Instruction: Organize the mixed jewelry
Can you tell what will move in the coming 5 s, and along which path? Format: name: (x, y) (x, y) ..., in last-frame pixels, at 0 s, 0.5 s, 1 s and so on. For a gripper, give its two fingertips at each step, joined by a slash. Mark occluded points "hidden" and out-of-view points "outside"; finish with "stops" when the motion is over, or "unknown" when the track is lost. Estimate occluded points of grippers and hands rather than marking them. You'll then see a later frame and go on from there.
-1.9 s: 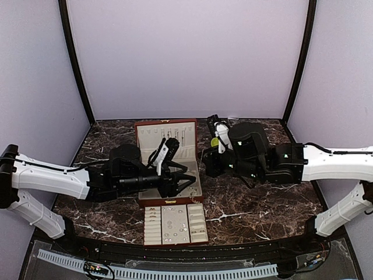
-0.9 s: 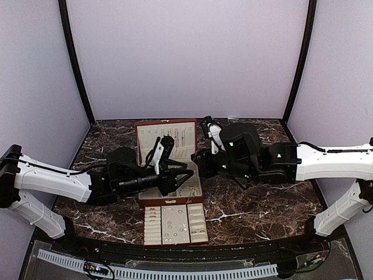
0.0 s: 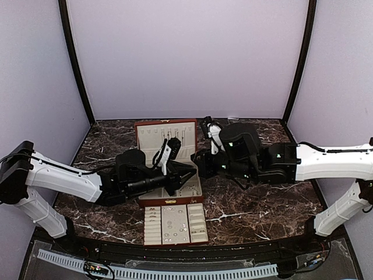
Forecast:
thin chain necklace with charms: (194, 178) (194, 178) (191, 182) (190, 180) (190, 183) (189, 187) (187, 186) (186, 185) (186, 181) (186, 178) (185, 177)
robot's left gripper: (193, 168)/(195, 170) (193, 166)/(194, 166) (189, 160)/(189, 160) (190, 158)/(190, 158) (192, 161)/(193, 162) (189, 164)/(189, 165) (186, 162)/(186, 162) (186, 162)/(186, 163) (186, 162)/(186, 162) (184, 158)/(184, 158) (181, 159)/(181, 159)
robot's right gripper: (192, 158)/(192, 158) (192, 158)/(192, 158) (195, 167)/(195, 167) (194, 180)/(198, 178) (192, 180)/(199, 176) (199, 171)/(203, 168) (192, 176)/(198, 174) (185, 172)/(191, 170) (187, 174)/(192, 173) (187, 170)/(192, 170) (187, 167)/(190, 166)

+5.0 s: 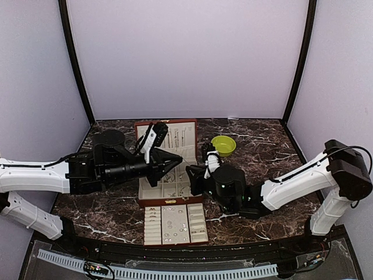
thin chain necklace with charms: (185, 177) (192, 177) (196, 177) (200, 174) (204, 167) (205, 163) (203, 163) (201, 163) (199, 161) (200, 164) (196, 154)
robot's left gripper: (181, 159)/(181, 159) (170, 163)/(170, 163) (167, 167)/(173, 172) (148, 162)/(160, 175) (147, 148)/(155, 158) (155, 144)/(161, 154) (156, 141)/(161, 150) (157, 148)/(161, 156) (158, 151)/(159, 154) (158, 153)/(159, 153) (158, 154)/(158, 154)
robot's right gripper: (187, 168)/(190, 167) (195, 156)/(196, 156) (194, 156)/(195, 156) (198, 153)/(198, 152) (209, 141)/(209, 141) (207, 141)/(207, 141) (203, 144)/(203, 144) (201, 143)/(201, 143) (199, 141)/(199, 141) (199, 144)/(199, 144) (195, 134)/(196, 134)

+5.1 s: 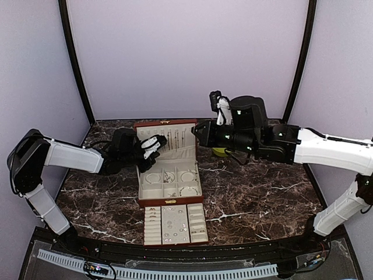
thin chain necklace with charms: (195, 152) (186, 150) (189, 150) (189, 153) (189, 154) (188, 148) (185, 138) (173, 129) (165, 116) (159, 127) (160, 138)
robot's left gripper: (158, 155)/(158, 155) (157, 156)/(159, 159) (156, 144)/(162, 152) (160, 147)/(165, 155) (161, 150)/(164, 157) (163, 155)/(164, 156) (163, 158)/(163, 159) stops
robot's right gripper: (193, 130)/(193, 130) (184, 121)/(185, 121) (188, 123)/(188, 123) (187, 126)/(188, 126) (187, 128)/(187, 128) (188, 126)/(188, 126) (182, 107)/(182, 107) (171, 102)/(171, 102) (161, 89)/(161, 89) (155, 100)/(155, 100) (157, 119)/(157, 119)

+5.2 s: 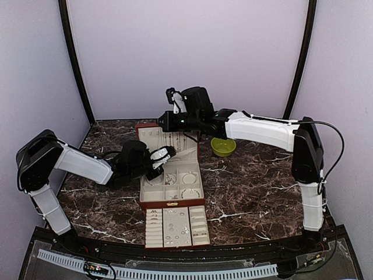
robot's left gripper: (165, 160)/(165, 160) (165, 160)/(165, 160) (165, 161)/(165, 162) (166, 158)/(169, 164) (145, 141)/(153, 151) (133, 133)/(144, 142) (154, 139)/(159, 144) (157, 135)/(161, 138) (159, 134)/(159, 135) (158, 134)/(158, 134) (155, 132)/(155, 132)
robot's right gripper: (158, 122)/(158, 122) (159, 124)/(159, 124) (160, 124)/(160, 124) (162, 124)/(162, 124) (160, 126)/(160, 126) (158, 129)/(158, 129) (157, 128)/(157, 128) (157, 127)/(157, 127) (157, 129)/(158, 128) (159, 131)/(159, 131) (162, 139)/(164, 138)

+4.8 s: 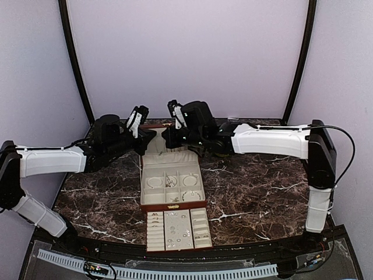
robot's right gripper: (163, 135)/(163, 135) (161, 146)/(169, 145) (159, 140)/(166, 139) (156, 143)/(163, 142) (158, 141)/(165, 140) (164, 142)/(167, 141) (163, 145)/(172, 144) (159, 140)/(168, 138) (158, 141)/(163, 140) (158, 139)/(160, 139) (163, 139)/(164, 139)

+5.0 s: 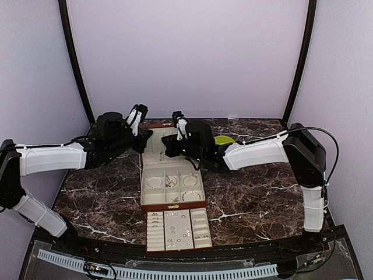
robot's left gripper: (151, 132)/(151, 132) (153, 132)/(153, 133) (153, 134)/(153, 134) (154, 136)/(154, 136) (154, 137)/(155, 138) (149, 135)/(157, 138) (141, 127)/(153, 132) (127, 126)/(141, 131) (120, 149)/(134, 154) (118, 149)/(132, 154) (117, 147)/(131, 153)
robot's right gripper: (163, 139)/(164, 139) (164, 137)/(165, 137) (164, 134)/(164, 134) (166, 138)/(166, 138) (166, 140)/(166, 140) (163, 146)/(171, 145) (162, 141)/(177, 139) (176, 154)/(195, 153) (198, 197)/(220, 197) (203, 233)/(220, 233) (205, 240)/(217, 240)

